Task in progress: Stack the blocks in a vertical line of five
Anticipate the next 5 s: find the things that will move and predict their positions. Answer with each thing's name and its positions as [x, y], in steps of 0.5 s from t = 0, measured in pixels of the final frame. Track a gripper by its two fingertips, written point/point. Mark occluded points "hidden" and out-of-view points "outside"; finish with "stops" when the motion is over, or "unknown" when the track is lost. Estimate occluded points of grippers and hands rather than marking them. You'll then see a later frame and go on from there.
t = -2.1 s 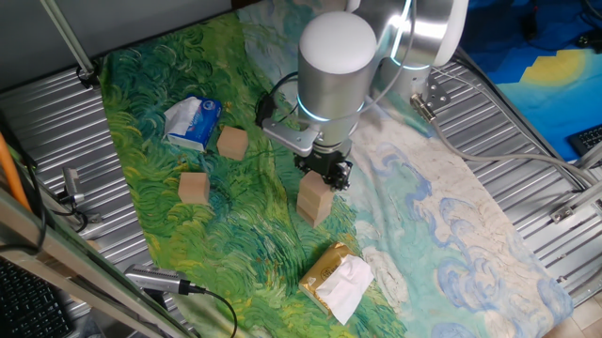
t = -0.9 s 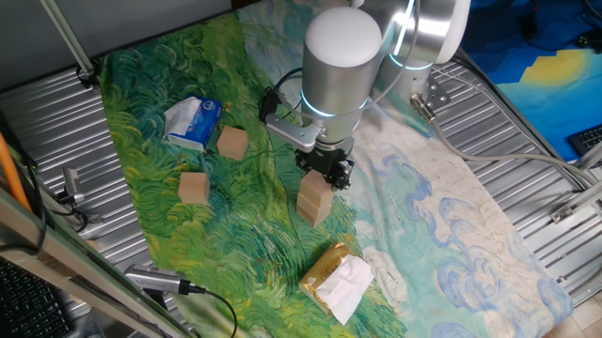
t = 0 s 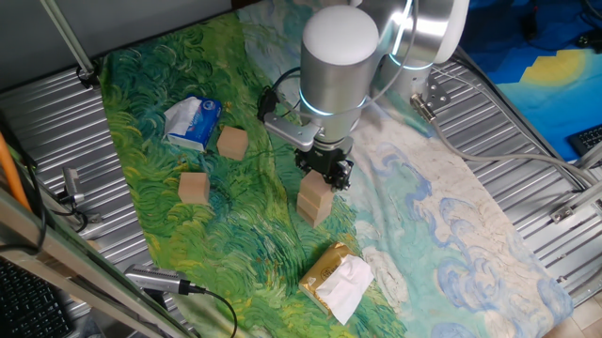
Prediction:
gripper: [333, 188]/[310, 175] [333, 187]/[310, 175] [333, 187]/[310, 175] [337, 188]/[307, 173] [339, 187]/[307, 171] [344, 185]/[304, 165] [329, 178]/[289, 158] [294, 165]/[260, 150] [279, 169]/[248, 157] [273, 189]/[245, 175] [276, 188]/[247, 176]

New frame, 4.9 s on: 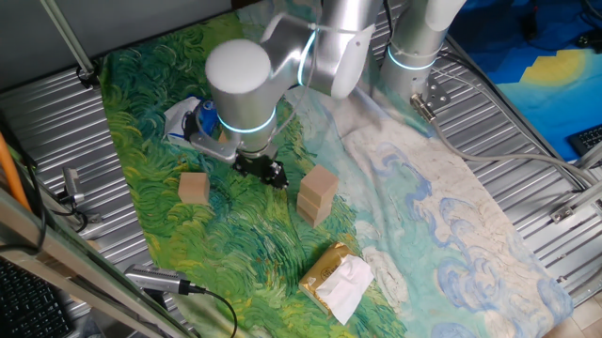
gripper: [276, 187]/[247, 175] [276, 188]/[246, 177] [276, 187]/[246, 177] [276, 186]/[245, 179] [264, 180]/[233, 170] [233, 179]/[201, 171] [219, 179]/[188, 173] [213, 183]/[181, 177] [210, 183]/[179, 177] [208, 186]/[177, 180] [209, 188]/[178, 182]

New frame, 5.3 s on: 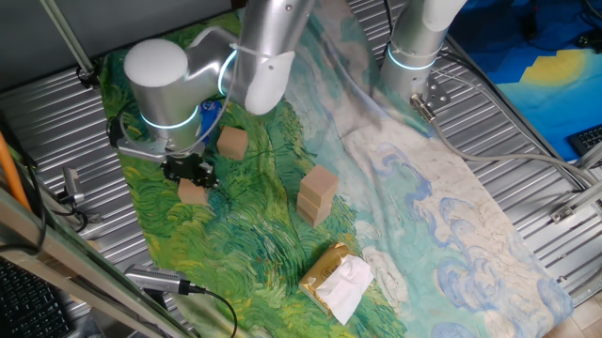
wooden block: [194, 189] [193, 188] [199, 173] [220, 162] [247, 158] [274, 153] [278, 152] [278, 152] [280, 153] [290, 153] [301, 153]
gripper: [206, 189]/[182, 184] [206, 188]/[182, 182] [208, 171]/[186, 164] [239, 159]/[217, 148] [269, 157]/[249, 143] [288, 154]/[270, 138] [287, 155]/[270, 138] [287, 155]/[268, 139] [288, 154]/[268, 140] [298, 149]/[277, 136] [314, 149]/[292, 135]

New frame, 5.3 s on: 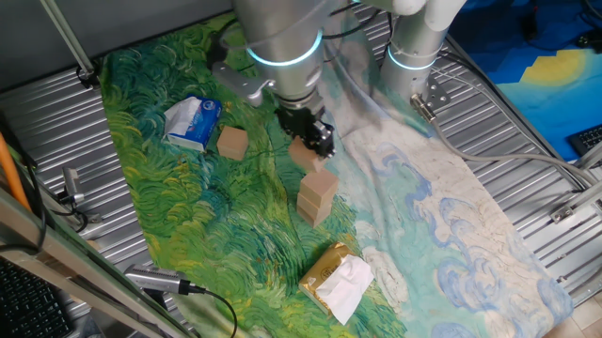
wooden block: [308, 153] [318, 161] [318, 169] [319, 171] stops
gripper: [322, 156]/[300, 140] [331, 164]/[309, 147] [330, 173]/[309, 155] [331, 177]/[311, 159] stops

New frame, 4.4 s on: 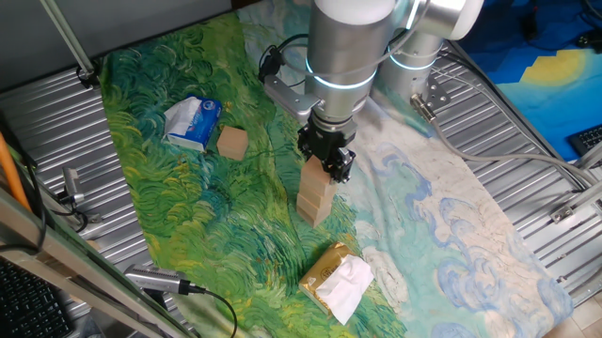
gripper: [332, 180]/[311, 162] [333, 179]/[311, 161] [336, 181]/[308, 159] [342, 180]/[309, 155] [341, 170]/[303, 143] [316, 165]/[283, 142] [285, 157]/[269, 148] [259, 162]/[259, 162] [253, 170]/[253, 170] [253, 175]/[253, 175] [253, 176]/[253, 176]

